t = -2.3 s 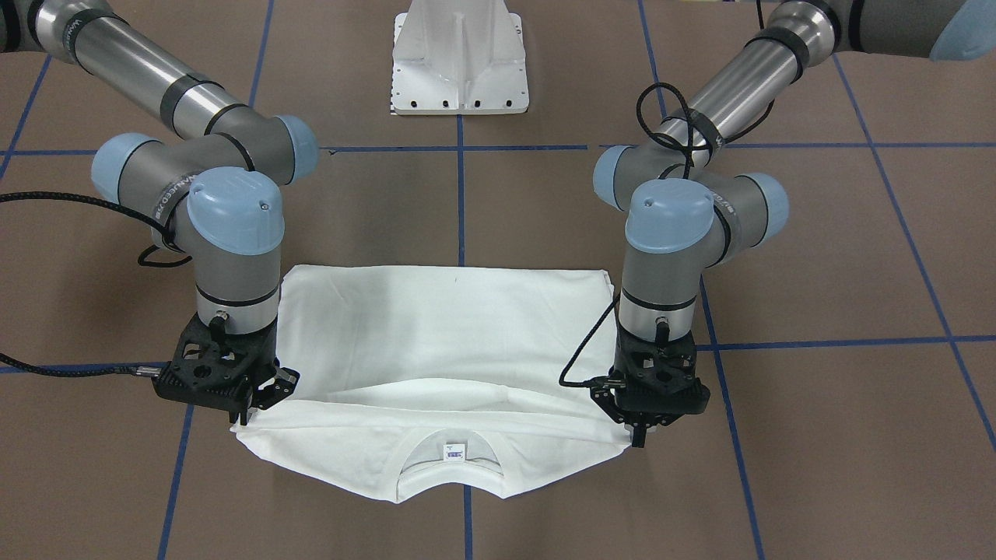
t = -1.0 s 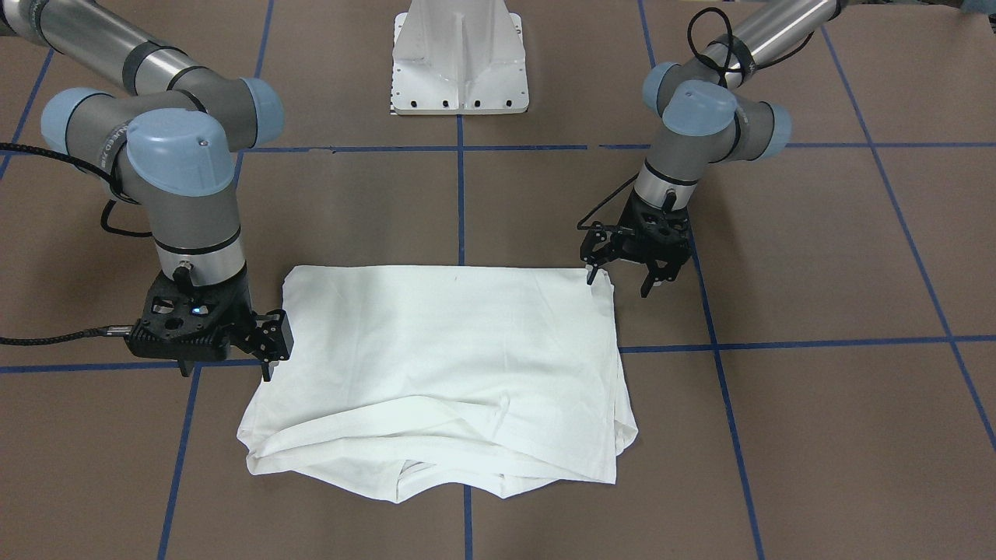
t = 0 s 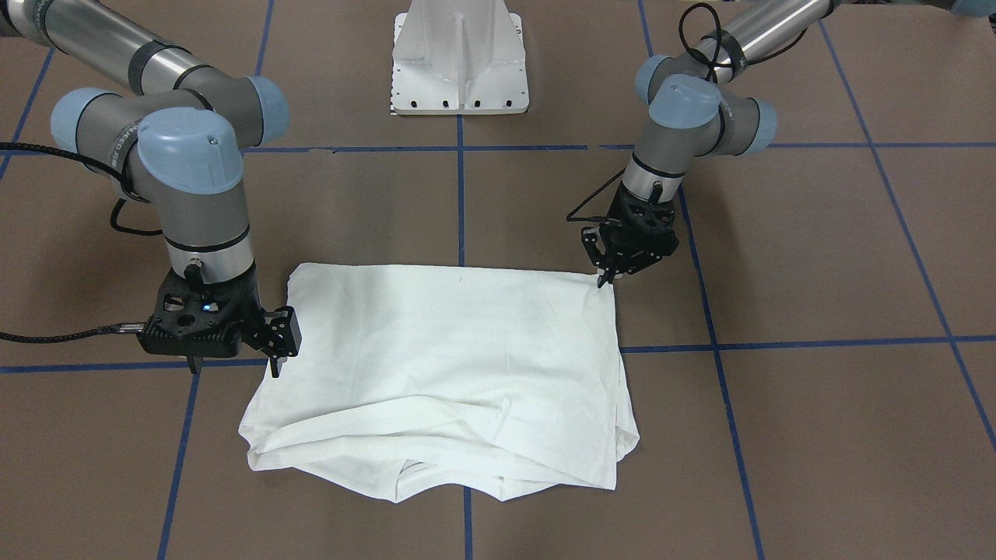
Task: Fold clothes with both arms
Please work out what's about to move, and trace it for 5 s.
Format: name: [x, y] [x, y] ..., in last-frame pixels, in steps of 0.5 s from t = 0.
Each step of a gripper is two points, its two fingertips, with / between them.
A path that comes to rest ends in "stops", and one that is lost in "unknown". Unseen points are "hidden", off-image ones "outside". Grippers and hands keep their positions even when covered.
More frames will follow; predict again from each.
white T-shirt: [447, 376] [483, 389] [520, 402] [556, 415] stops
robot's left gripper: [604, 288]/[602, 287] [710, 364]/[708, 364] [751, 476]/[748, 475] [759, 510]/[725, 505] [784, 480]/[715, 465] [788, 474]/[719, 460] stops
robot's right gripper: [274, 373]/[201, 370] [292, 365]/[221, 362] [309, 354]/[240, 352] [362, 330]/[298, 326] [419, 300]/[367, 287] [421, 309]/[379, 291] [422, 312]/[388, 295] [424, 308]/[392, 292] [420, 302]/[416, 300] [413, 308]/[412, 308] [401, 313]/[400, 313]

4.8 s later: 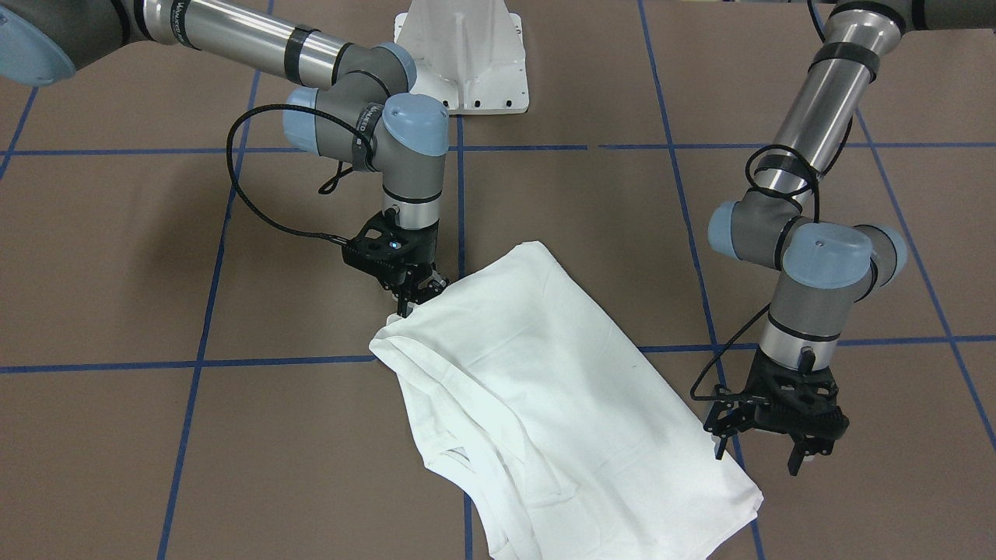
white T-shirt: [554, 417] [547, 410] [540, 404] [540, 404] [540, 404] [540, 404] [540, 404] [539, 403] [531, 395] [524, 386] [509, 334]
robot's left gripper: [789, 472]/[720, 456] [766, 455]/[700, 438] [699, 329]/[644, 309] [629, 234]/[583, 226] [571, 231]/[536, 235] [565, 233]/[532, 238] [554, 236]/[534, 239] [554, 238]/[535, 241] [541, 240]/[540, 240] [528, 222]/[527, 222] [511, 150]/[510, 150]
robot's right gripper: [404, 315]/[404, 314] [394, 295]/[393, 295] [411, 264]/[411, 264] [413, 262]/[413, 262] [413, 262]/[412, 262] [412, 263]/[411, 262] [411, 263]/[411, 262] [411, 263]/[410, 263] [410, 263]/[409, 263] [397, 250]/[397, 249] [383, 138]/[382, 137]

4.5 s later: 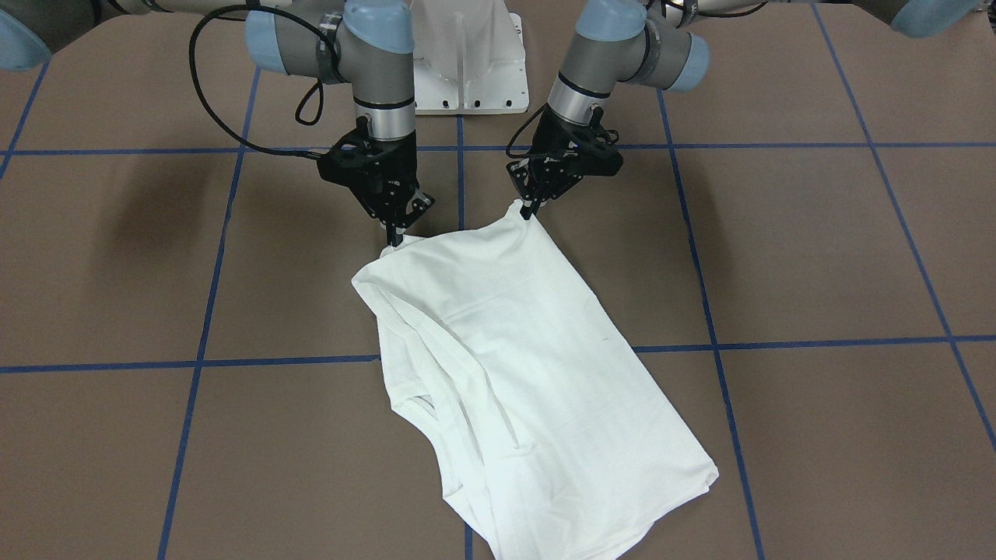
white T-shirt: [523, 386] [508, 330] [492, 274] [483, 240] [490, 271] [496, 293] stops
robot's left gripper: [526, 218]/[526, 218] [510, 142]/[509, 142] [517, 56]/[516, 56] [528, 127]/[527, 127] [560, 218]/[559, 218] [586, 335]/[584, 335] [638, 355]/[584, 349] [661, 338]/[599, 325] stops
robot's right gripper: [395, 244]/[395, 244] [382, 128]/[381, 127] [378, 67]/[377, 67] [404, 138]/[403, 138] [408, 208]/[407, 208] [419, 274]/[416, 273] [455, 321]/[409, 308] [464, 314]/[409, 299] [450, 313]/[424, 305] [434, 318]/[424, 315] [421, 328]/[421, 328]

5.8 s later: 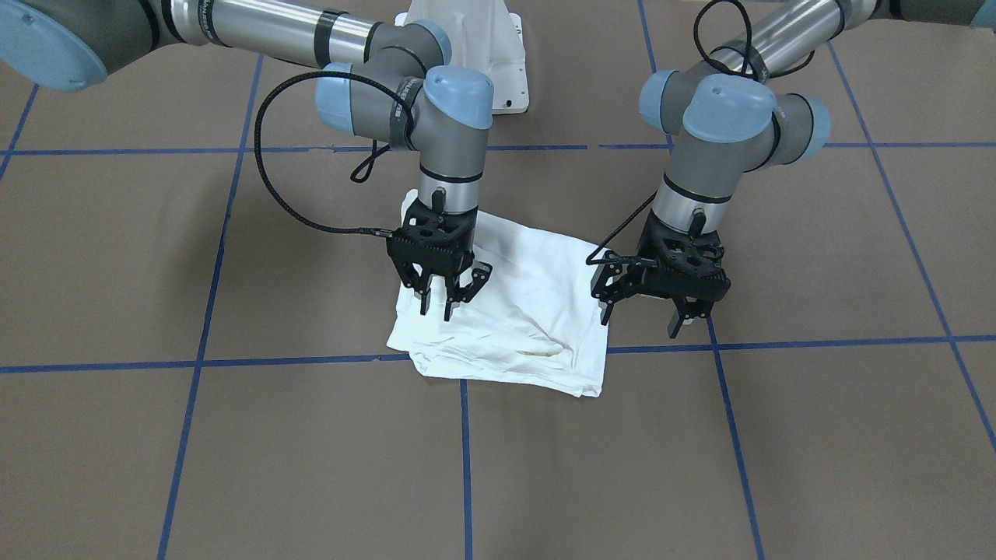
robot's left gripper: [668, 335]/[606, 323] [670, 335]/[608, 323] [670, 334]/[608, 322] [670, 333]/[607, 321] [670, 333]/[608, 320] [681, 323]/[619, 308] [822, 305]/[755, 281] outside/[984, 227] outside outside outside
robot's right gripper: [442, 318]/[426, 314] [467, 226]/[418, 218] [464, 213]/[417, 205] [468, 233]/[425, 227] [466, 233]/[420, 227] [418, 237]/[357, 231] [240, 269]/[163, 274] outside outside outside outside

